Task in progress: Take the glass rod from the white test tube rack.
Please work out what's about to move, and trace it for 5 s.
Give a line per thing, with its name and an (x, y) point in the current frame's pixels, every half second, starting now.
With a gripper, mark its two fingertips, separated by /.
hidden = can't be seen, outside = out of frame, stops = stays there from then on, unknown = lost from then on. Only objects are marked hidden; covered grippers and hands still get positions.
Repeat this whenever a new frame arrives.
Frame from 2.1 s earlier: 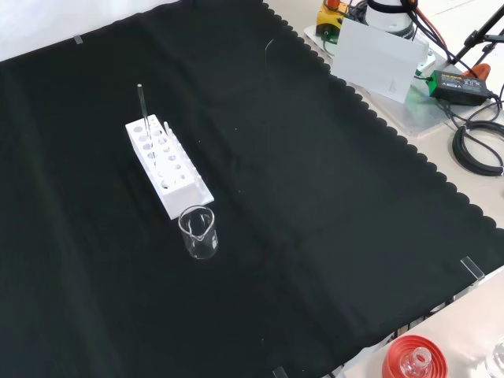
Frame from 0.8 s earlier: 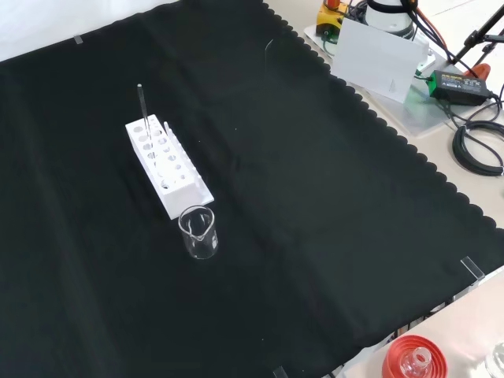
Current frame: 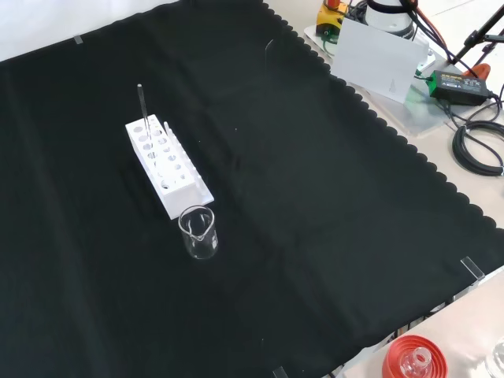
white robot gripper: outside outside outside outside outside outside (90, 19)/(164, 27) (88, 42)/(157, 43) (94, 57)/(157, 54) (96, 69)/(159, 63) (101, 78)/(161, 70)

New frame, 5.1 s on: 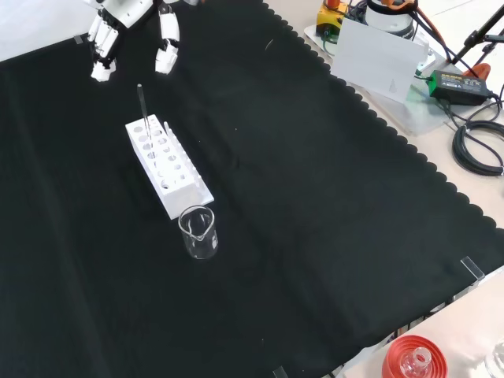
clear glass rod: (148, 128) (148, 128) (148, 128) (148, 128) (148, 128) (148, 128) (148, 128) (148, 128) (149, 128) (146, 118) (144, 104)
white robot gripper: (102, 80)/(161, 72) (113, 93)/(169, 82) (121, 98)/(168, 87) (126, 105)/(169, 94) (130, 107)/(167, 98) (135, 106)/(164, 100) (136, 107)/(162, 100) (138, 107)/(158, 101) (141, 107)/(151, 103) (144, 99)/(154, 97) (140, 82)/(151, 81)

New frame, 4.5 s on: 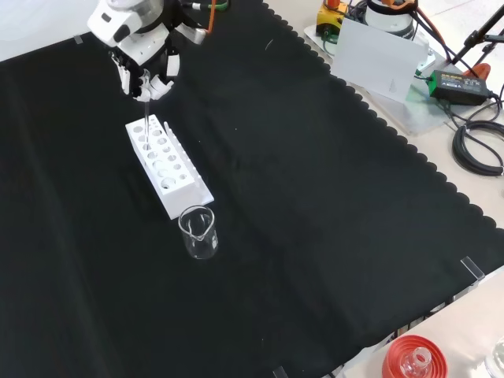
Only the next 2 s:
clear glass rod: (146, 118) (144, 104) (144, 92) (147, 83) (150, 76)
white robot gripper: (144, 99)/(154, 97) (140, 82)/(151, 81) (139, 67)/(151, 66) (143, 54)/(155, 54) (146, 43)/(158, 44)

